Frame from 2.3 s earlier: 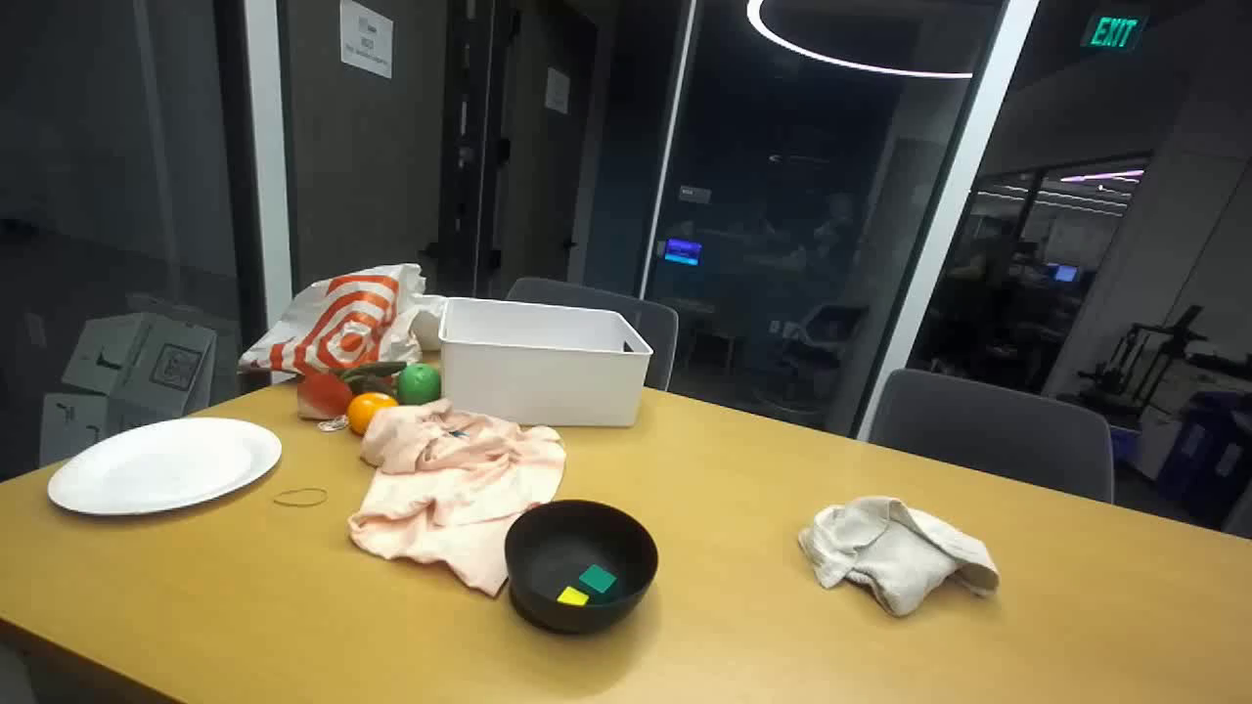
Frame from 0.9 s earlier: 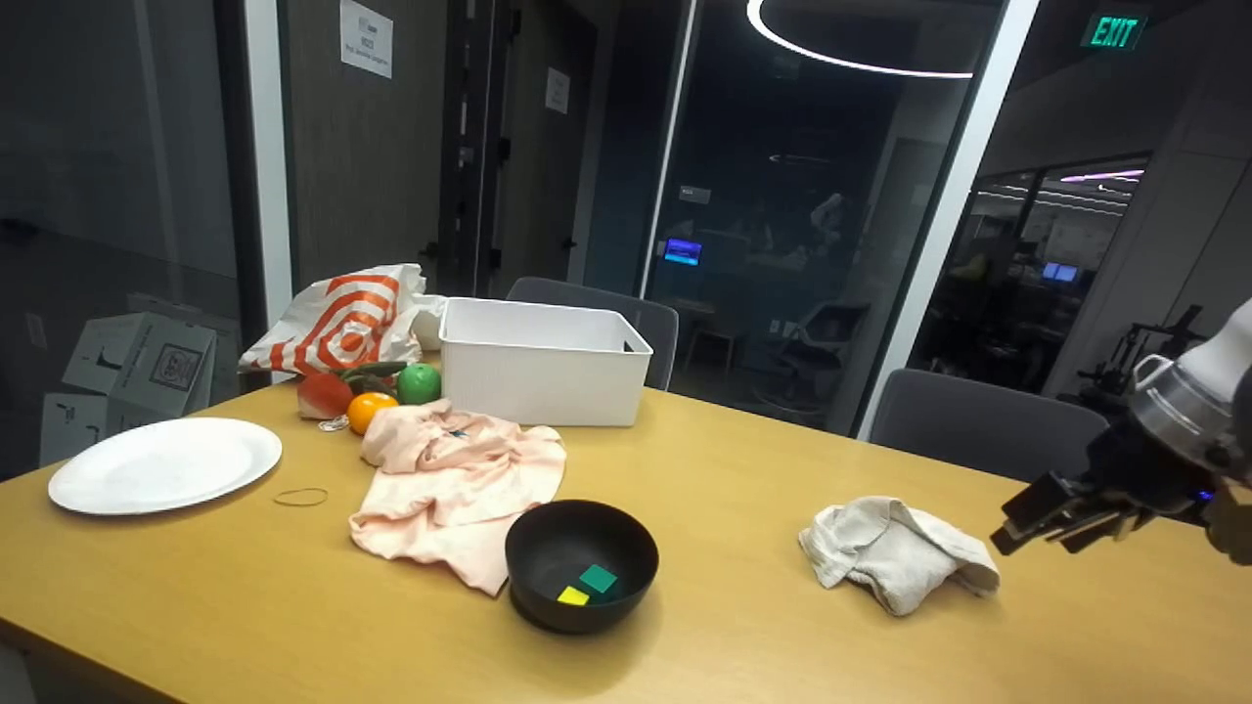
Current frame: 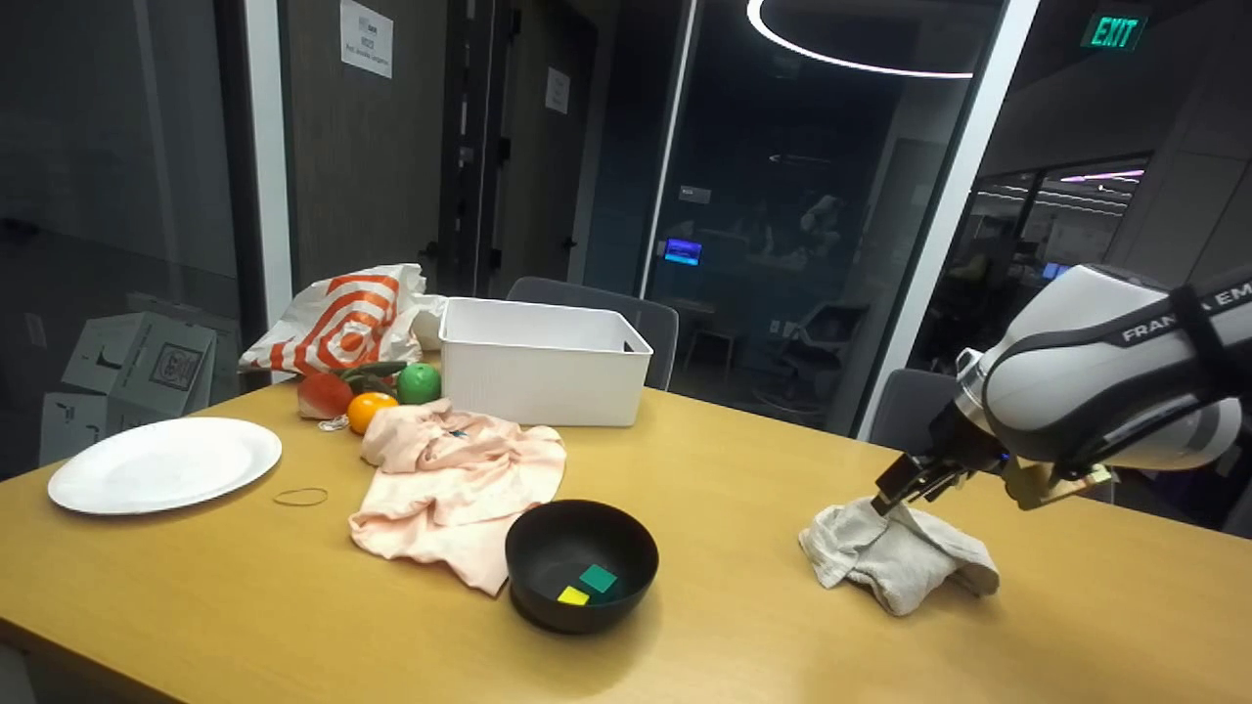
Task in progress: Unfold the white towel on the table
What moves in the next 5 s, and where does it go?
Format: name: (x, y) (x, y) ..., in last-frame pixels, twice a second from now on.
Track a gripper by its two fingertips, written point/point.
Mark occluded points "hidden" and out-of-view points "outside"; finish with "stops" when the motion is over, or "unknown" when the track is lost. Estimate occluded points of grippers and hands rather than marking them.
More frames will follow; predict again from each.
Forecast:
white towel: (898, 551) (892, 553) (887, 555) (887, 554) (902, 548) (995, 583) (1061, 633) (1076, 653) stops
gripper: (923, 496)/(880, 510) (901, 505)/(863, 524) (873, 516)/(850, 530) (867, 522)/(863, 524) (902, 508)/(899, 510) (1036, 533)/(1033, 536) (1157, 596)/(1146, 606) (1088, 551)/(1053, 561) (1021, 573)/(980, 579) (1039, 597)/(994, 603) (1063, 622)/(1016, 623)

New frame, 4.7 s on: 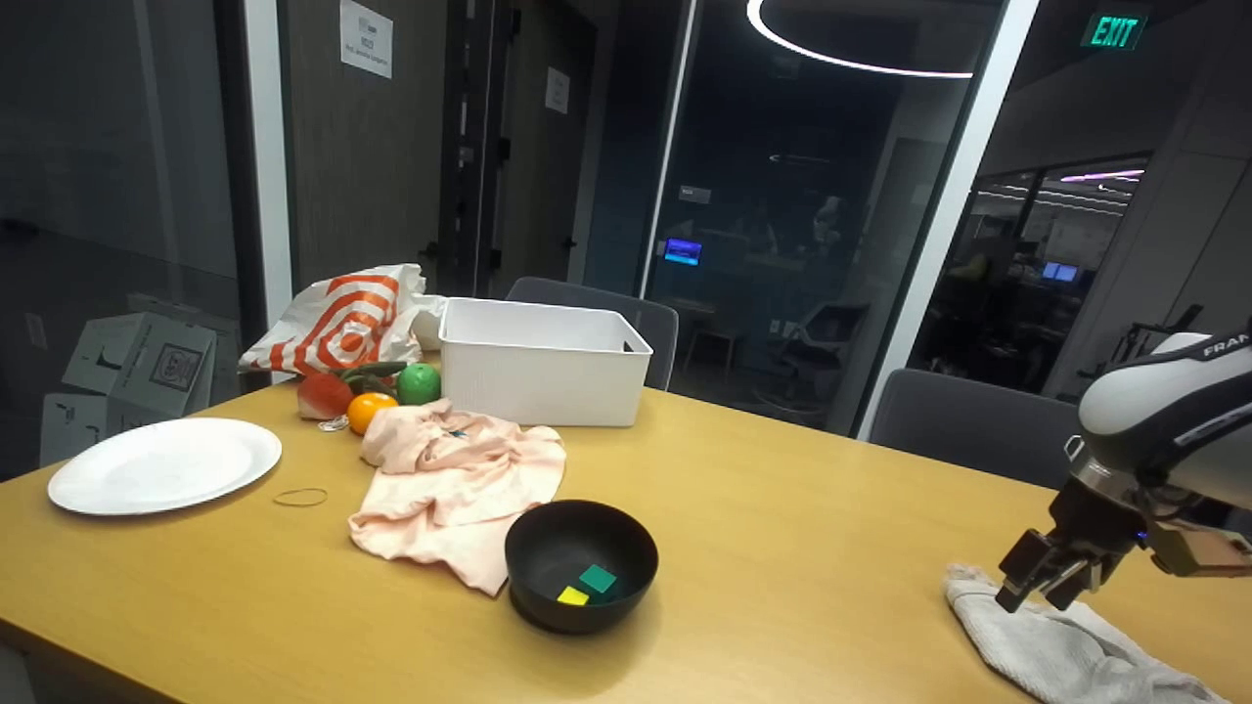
white towel: (1076, 653) (1076, 653) (1076, 653) (1076, 653) (1078, 653) (1059, 638) (1039, 622) (1019, 636) (990, 642) stops
gripper: (1053, 605)/(1007, 608) (1062, 624)/(1014, 623) (1055, 632)/(1008, 636) (1044, 639)/(1011, 645) (1031, 633)/(1025, 634) (1066, 567)/(1061, 568) (996, 541)/(993, 541) (971, 591)/(968, 589) (985, 626)/(972, 607) (986, 594)/(955, 592) (971, 577)/(940, 603)

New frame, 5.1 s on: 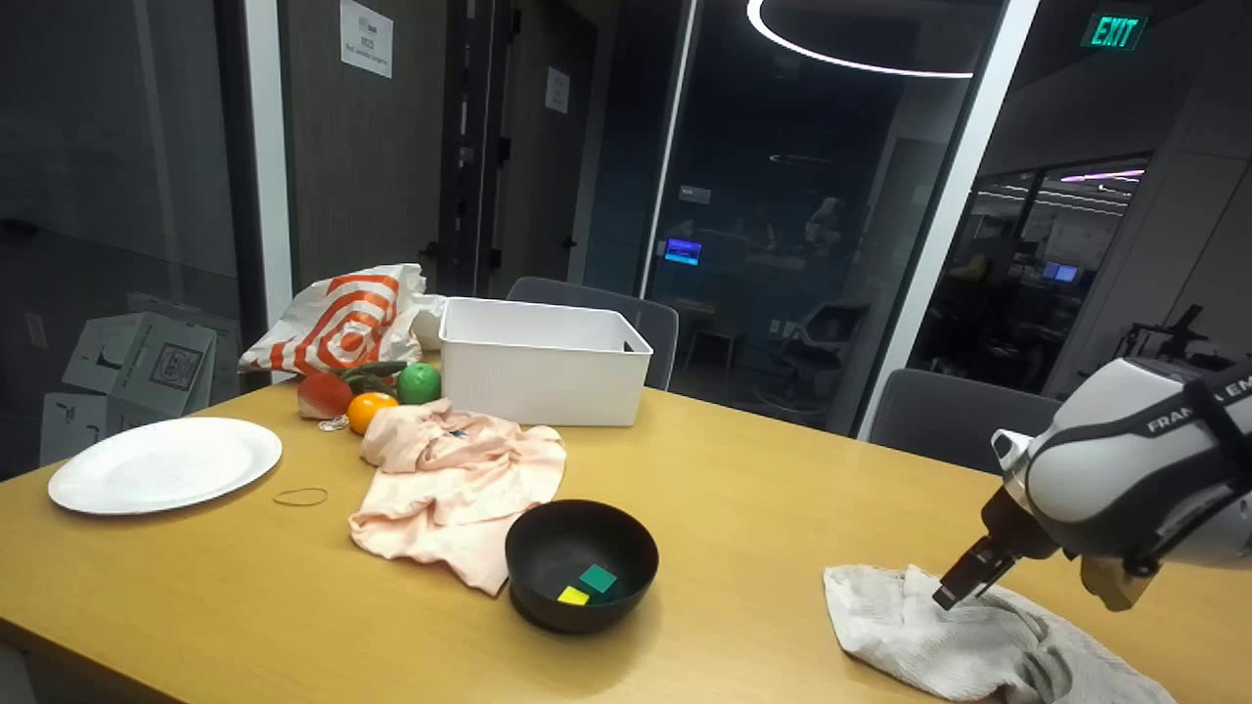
white towel: (982, 643) (993, 636) (995, 636) (996, 636) (1000, 636) (1012, 642) (993, 653) (970, 669) stops
small green block: hidden hidden hidden hidden (959, 591) (958, 591) (957, 604) (957, 622) stops
large green block: hidden hidden hidden hidden hidden (1018, 630) (1023, 650) (1027, 675) stops
yellow block: hidden hidden hidden hidden hidden (994, 624) (997, 641) (1000, 663) stops
orange ring: hidden hidden hidden hidden hidden (961, 615) (966, 632) (964, 653) stops
gripper: (973, 575)/(941, 603) (991, 593)/(972, 610) (976, 606)/(974, 607) (999, 560)/(995, 562) (1049, 617)/(1046, 618) (1108, 658)/(1108, 657) outside outside/(1033, 699) (1025, 642)/(1002, 628) (1056, 645)/(1017, 657) (1075, 652)/(1016, 649)

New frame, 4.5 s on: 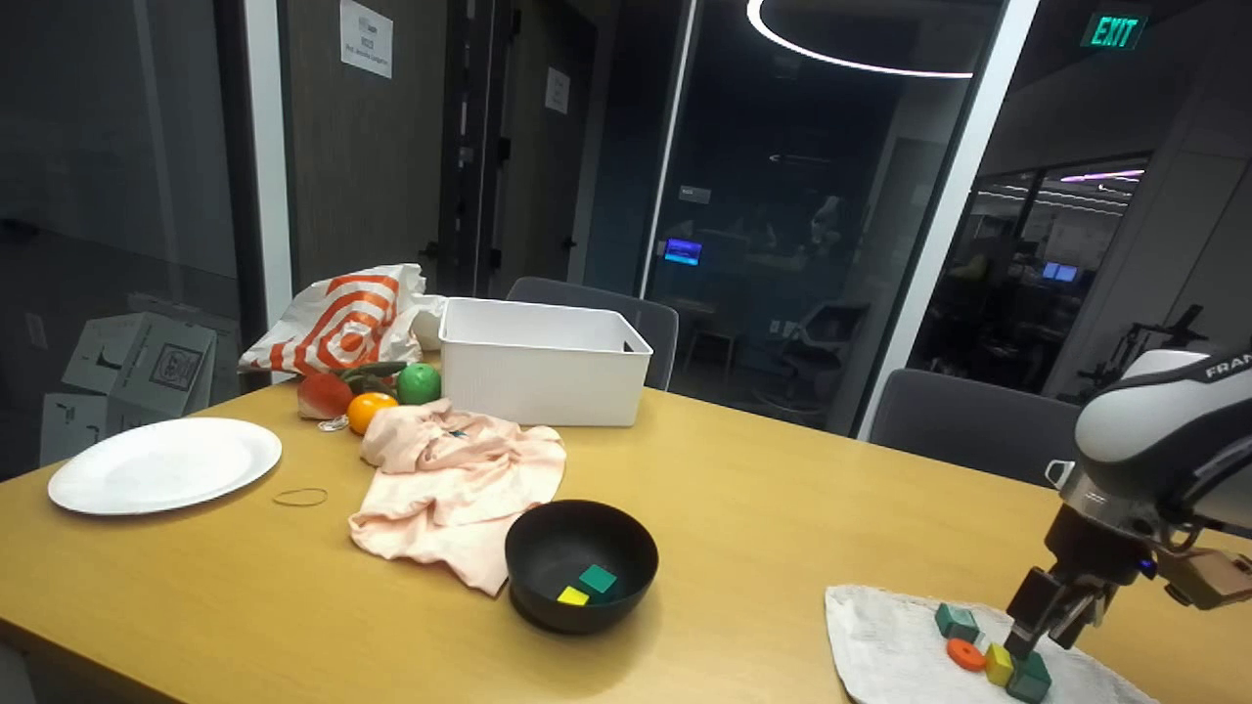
white towel: (970, 669) (970, 669) (970, 669) (970, 669) (970, 669) (972, 667) (973, 666) (978, 660) (989, 646) (1003, 629) (998, 618)
small green block: (957, 622) (957, 622) (957, 622) (957, 622) (957, 622) (959, 622) (962, 622) (959, 615) (951, 593) (942, 567) (937, 553)
large green block: (1027, 675) (1029, 675) (1031, 675) (1028, 673) (1027, 673) (1027, 673) (1027, 673) (1025, 662) (1014, 633) (1000, 599) (994, 583)
yellow block: (1000, 663) (996, 661) (992, 659) (995, 660) (996, 661) (997, 661) (998, 661) (995, 652) (988, 624) (979, 593) (972, 577)
orange ring: (964, 653) (962, 652) (961, 651) (961, 651) (961, 651) (961, 651) (962, 650) (961, 642) (956, 618) (949, 589) (943, 575)
gripper: (1057, 644)/(1018, 656) (1074, 652)/(1014, 647) (1062, 650)/(990, 625) (1053, 637)/(980, 611) (1053, 629)/(996, 616) (1036, 629)/(1020, 626) (1032, 631)/(1026, 630) (1017, 605)/(1013, 604) (1004, 567)/(1000, 567) (986, 527)/(981, 527) (977, 510)/(968, 511)

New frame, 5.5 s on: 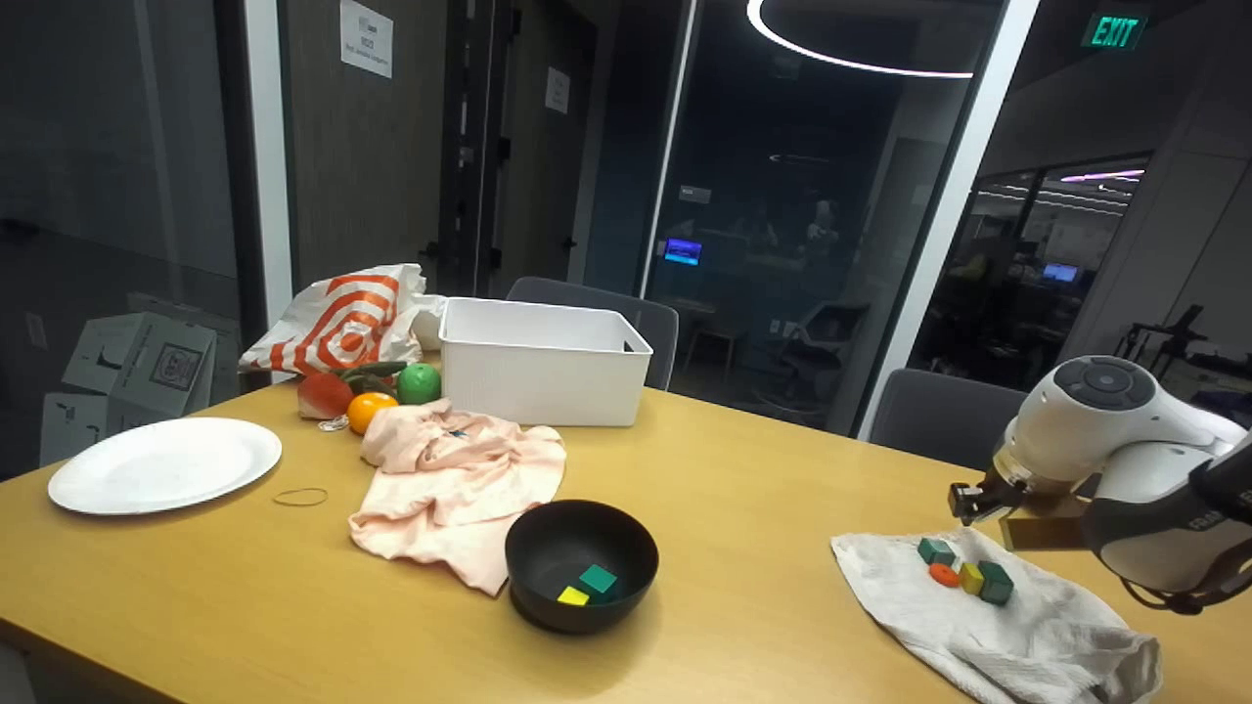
white towel: (998, 620) (998, 620) (998, 620) (998, 620) (998, 620) (998, 620) (997, 620) (996, 620) (996, 620) (999, 618) (994, 648)
small green block: (937, 553) (937, 553) (937, 553) (937, 553) (937, 553) (937, 553) (937, 553) (937, 553) (937, 553) (936, 558) (943, 589)
large green block: (994, 583) (994, 583) (994, 583) (994, 583) (994, 583) (994, 583) (994, 583) (994, 583) (994, 583) (997, 588) (1011, 625)
yellow block: (972, 577) (972, 577) (972, 577) (972, 577) (972, 577) (972, 577) (972, 577) (972, 577) (972, 577) (973, 584) (985, 619)
orange ring: (943, 575) (943, 575) (943, 575) (943, 575) (943, 575) (943, 575) (943, 575) (943, 575) (943, 575) (946, 580) (955, 617)
gripper: (1008, 519)/(964, 520) (1099, 585)/(1021, 580) (1149, 616)/(1067, 611) (1143, 616)/(1066, 616) (1122, 661)/(1043, 655) (1079, 674)/(1006, 672) (1044, 674)/(994, 673) (1018, 669)/(1009, 668) (1047, 654)/(1041, 653) (1102, 653)/(1098, 651) outside

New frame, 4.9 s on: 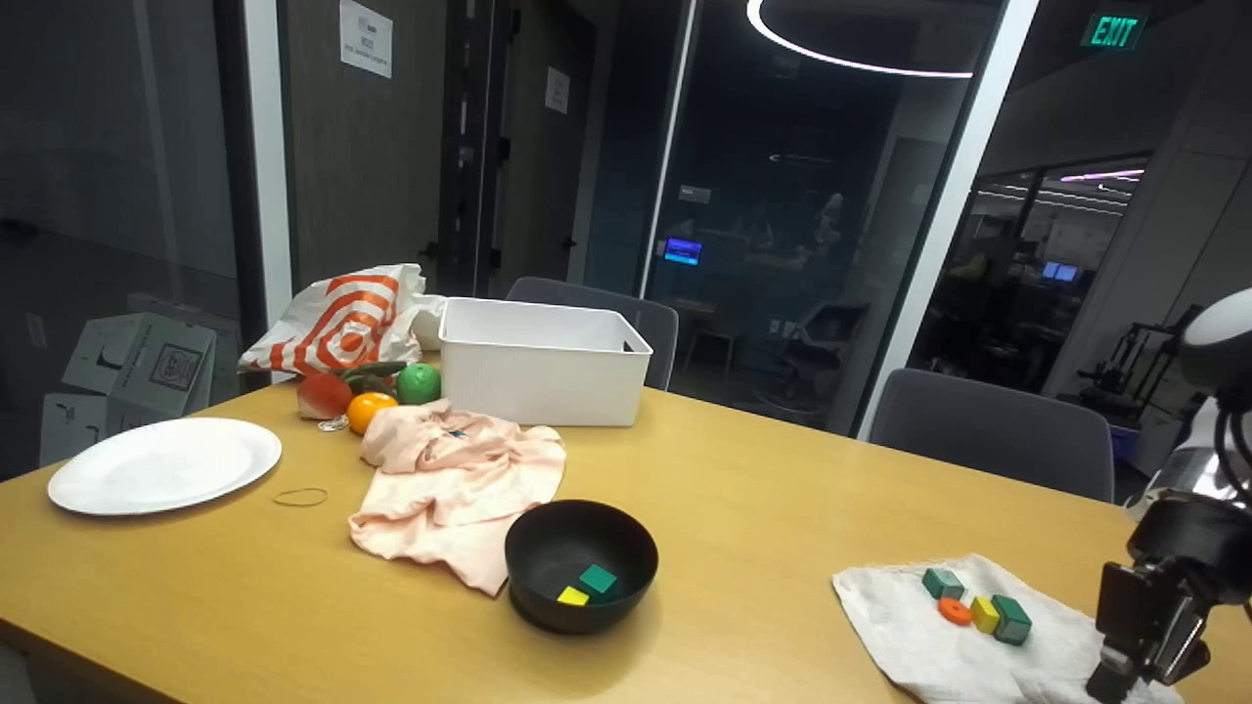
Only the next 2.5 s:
small green block: (943, 585) (944, 601) stops
large green block: (1009, 620) (1014, 639) (1017, 651) stops
yellow block: (984, 614) (988, 632) (990, 643) stops
orange ring: (955, 612) (956, 629) (957, 639) stops
gripper: outside/(1109, 702) outside outside (1165, 680)/(1107, 658) (1174, 572)/(1110, 563) unknown

